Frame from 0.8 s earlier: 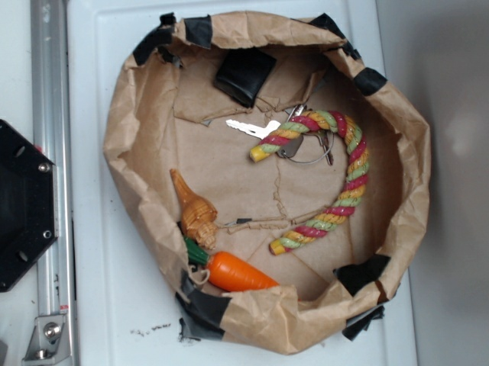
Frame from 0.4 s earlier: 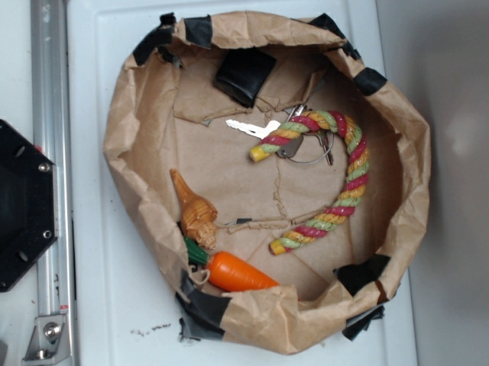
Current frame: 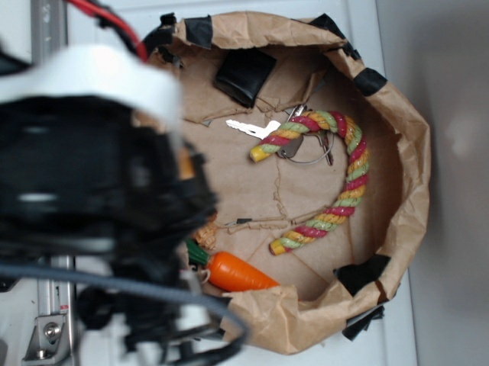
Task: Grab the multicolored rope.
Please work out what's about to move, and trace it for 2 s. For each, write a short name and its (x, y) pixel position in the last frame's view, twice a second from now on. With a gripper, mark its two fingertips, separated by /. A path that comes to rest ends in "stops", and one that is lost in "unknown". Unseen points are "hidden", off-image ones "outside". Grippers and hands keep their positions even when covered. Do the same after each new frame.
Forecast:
robot's right gripper: (144, 171)/(171, 279) (282, 160)/(341, 224) (289, 147)/(341, 206) (300, 181)/(341, 235) (316, 188)/(337, 217)

